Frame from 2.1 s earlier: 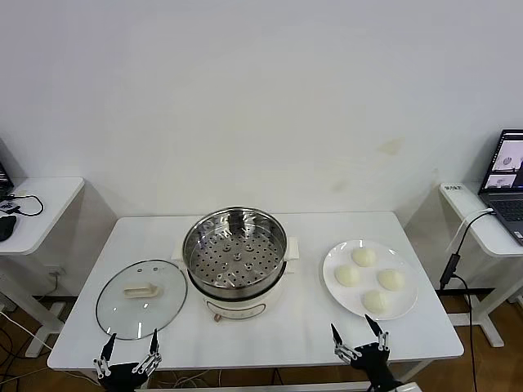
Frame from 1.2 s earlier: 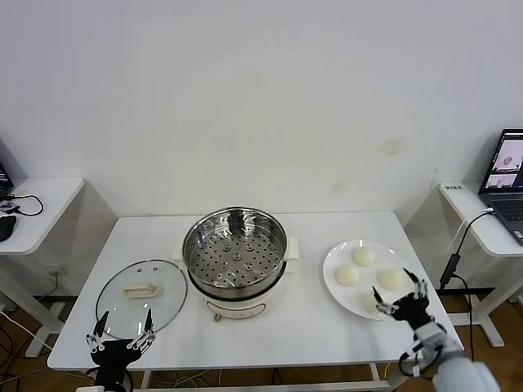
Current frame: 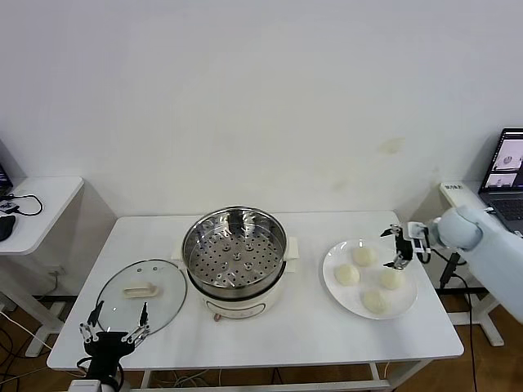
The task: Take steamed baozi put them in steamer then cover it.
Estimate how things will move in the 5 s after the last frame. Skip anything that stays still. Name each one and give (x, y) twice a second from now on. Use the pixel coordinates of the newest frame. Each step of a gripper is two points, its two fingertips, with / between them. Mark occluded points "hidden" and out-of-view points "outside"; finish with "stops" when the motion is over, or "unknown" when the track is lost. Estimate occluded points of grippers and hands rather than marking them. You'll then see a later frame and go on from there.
white baozi: (364, 256) (364, 256) (363, 256) (363, 256) (364, 255) (362, 234) (331, 208) (278, 202) (240, 219) (232, 229) (233, 233)
robot's left gripper: (105, 301)/(146, 303) (100, 299)/(142, 301) (98, 299)/(140, 301) (97, 299)/(139, 301) (97, 298)/(139, 300) (100, 294)/(142, 297) (106, 287)/(148, 291) (102, 282)/(143, 286) (95, 278)/(137, 282) stops
robot's right gripper: (381, 239)/(383, 266) (369, 242)/(373, 267) (365, 244)/(370, 268) (364, 245)/(367, 264) (367, 248)/(369, 263) (367, 227)/(370, 243) (330, 192)/(334, 210) (268, 192)/(276, 210) (233, 213)/(246, 227) (225, 225)/(241, 235) (227, 227)/(245, 235)

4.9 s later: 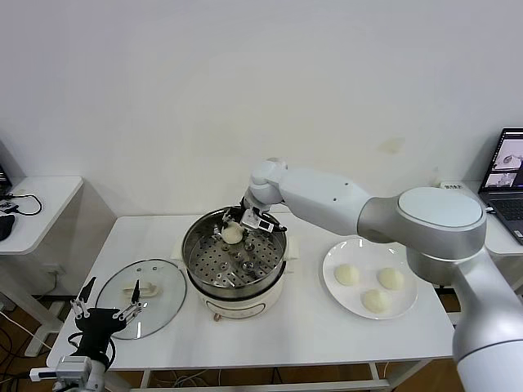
white baozi: (347, 275) (347, 275) (347, 275) (347, 275) (347, 275) (347, 275) (348, 273) (350, 269) (351, 264) (342, 225) (285, 212)
robot's left gripper: (98, 278)/(139, 281) (98, 275)/(140, 279) (95, 269)/(138, 273) (95, 265)/(137, 270) (92, 266)/(134, 271) (89, 268)/(131, 273) (89, 269)/(131, 274) (90, 269)/(131, 274) (89, 265)/(131, 271) (92, 261)/(134, 267) (86, 258)/(129, 264)
robot's right gripper: (226, 227)/(243, 236) (227, 218)/(252, 231) (252, 192)/(270, 218) (322, 211)/(331, 240) (357, 244)/(363, 273) (353, 258)/(359, 285) (348, 262)/(353, 288) (348, 266)/(352, 285) (352, 255)/(356, 273) (342, 215)/(346, 235) (283, 202)/(287, 223)

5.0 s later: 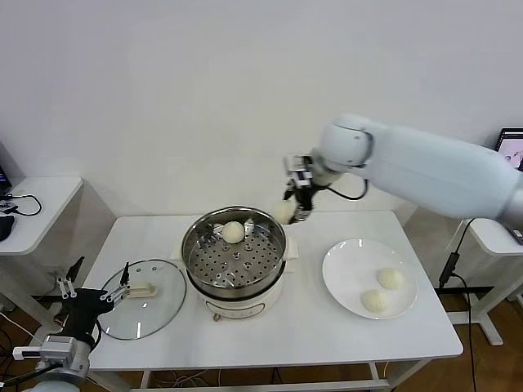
white baozi: (285, 212) (257, 225) (230, 238) (207, 249) stops
robot's left gripper: (86, 258)/(129, 264) (80, 256)/(124, 261) (82, 255)/(126, 260) (84, 254)/(128, 259) (83, 254)/(127, 259) (87, 253)/(130, 258) (92, 257)/(135, 263) (94, 263)/(136, 269) (94, 265)/(136, 271) stops
robot's right gripper: (283, 202)/(287, 223) (233, 221)/(236, 241) (217, 236)/(218, 256) (211, 240)/(211, 260) (212, 231)/(213, 259) (243, 210)/(252, 238) (320, 216)/(332, 245) (371, 255)/(382, 285) (382, 282)/(393, 311) (372, 283)/(381, 311) (371, 286)/(378, 310)

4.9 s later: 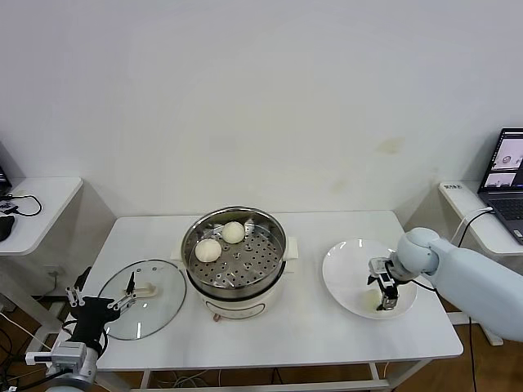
white baozi: (375, 301) (375, 300) (378, 298) (370, 272) (346, 225) (283, 206) (239, 238) (231, 266) (229, 275) stops
robot's left gripper: (93, 268)/(134, 273) (93, 267)/(134, 272) (94, 266)/(135, 272) (94, 262)/(135, 268) (92, 260)/(134, 265) (86, 260)/(128, 265) (79, 260)/(122, 264) (76, 261)/(119, 265) (76, 261)/(120, 265) (75, 258)/(119, 262) (79, 254)/(122, 259)
robot's right gripper: (370, 285)/(378, 310) (373, 289)/(379, 308) (376, 290)/(381, 306) (372, 269)/(376, 285) (344, 216)/(349, 232) (279, 197)/(285, 213) (235, 231)/(246, 245) (224, 261)/(239, 271) (220, 272)/(239, 283) (219, 244)/(246, 262) (266, 209)/(285, 235)

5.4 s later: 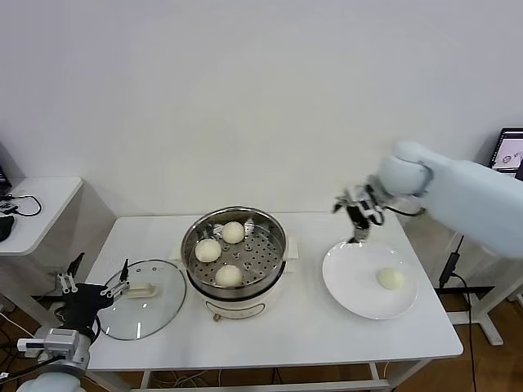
white baozi: (391, 279) (391, 279) (391, 279) (391, 279) (391, 279) (393, 276) (395, 262) (356, 220) (296, 212) (259, 234) (258, 246)
robot's right gripper: (338, 215)/(348, 244) (392, 249)/(399, 277) (396, 260)/(401, 287) (392, 266)/(395, 293) (391, 268)/(393, 292) (394, 270)/(396, 289) (395, 253)/(398, 273) (359, 209)/(363, 230) (296, 197)/(299, 220) (257, 224)/(260, 247) (261, 235)/(265, 257)

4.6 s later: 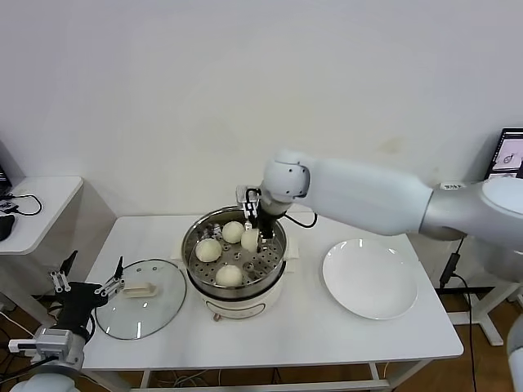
white baozi: (253, 240) (258, 247) (259, 250) stops
robot's left gripper: (79, 252)/(123, 258) (82, 252)/(125, 258) (81, 252)/(124, 258) (81, 251)/(124, 257) (82, 253)/(124, 259) (89, 256)/(129, 263) (94, 260)/(127, 276) (114, 276)/(126, 296) (129, 276)/(133, 297) (134, 269)/(137, 290) (134, 266)/(136, 287)
robot's right gripper: (256, 229)/(259, 252) (262, 237)/(266, 258) (261, 233)/(265, 260) (260, 216)/(264, 245) (268, 202)/(263, 234) (312, 182)/(289, 207) (384, 217)/(350, 226) (424, 272)/(388, 272) (438, 292)/(399, 291) (438, 301)/(400, 299) (434, 303)/(396, 303)

